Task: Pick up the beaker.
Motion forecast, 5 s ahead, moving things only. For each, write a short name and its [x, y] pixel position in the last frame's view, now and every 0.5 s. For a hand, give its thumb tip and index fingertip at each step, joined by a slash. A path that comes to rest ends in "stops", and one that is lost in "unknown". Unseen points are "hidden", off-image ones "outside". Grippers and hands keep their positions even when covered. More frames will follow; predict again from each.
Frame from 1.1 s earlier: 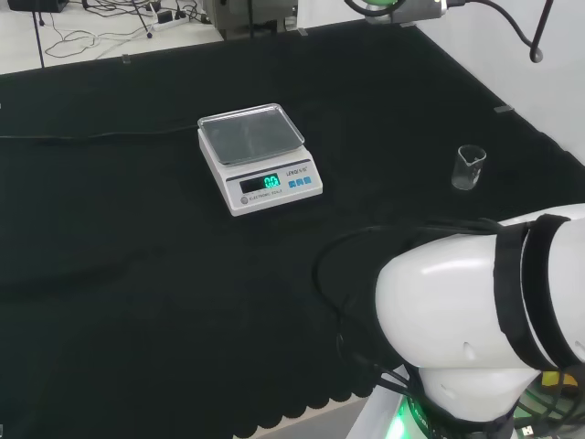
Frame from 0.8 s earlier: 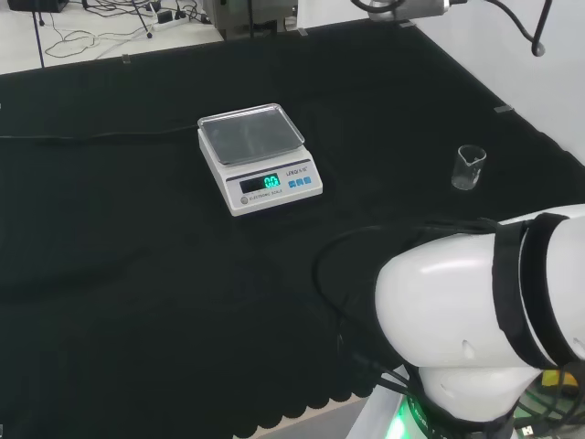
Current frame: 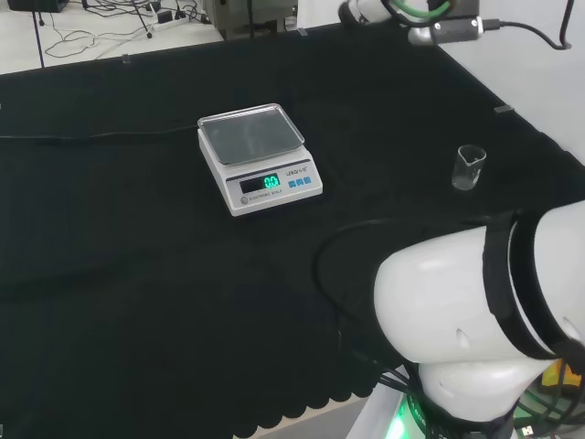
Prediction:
robot hand: [344, 18]/[419, 20] [380, 43]/[452, 44] [402, 63]/[475, 60] [419, 80]/[492, 75] [449, 95]/[519, 91] [464, 101]/[532, 100] [460, 113]/[525, 111] [457, 130]/[517, 125] [452, 139]/[512, 133] [448, 145]/[507, 140] [446, 154]/[501, 148]

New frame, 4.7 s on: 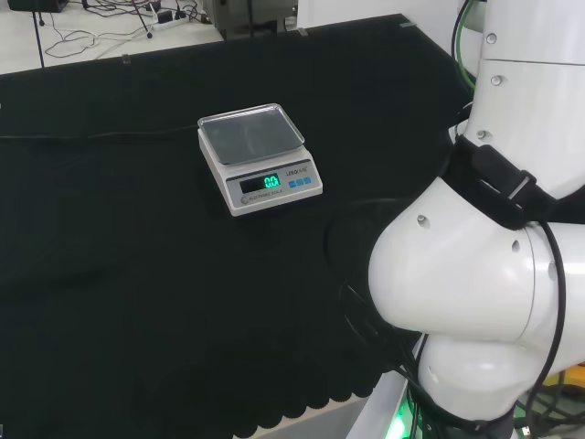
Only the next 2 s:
robot hand: [447, 148]/[505, 143] [445, 157]/[498, 151] [446, 166]/[491, 159] [453, 170]/[486, 162] [452, 163]/[483, 156]

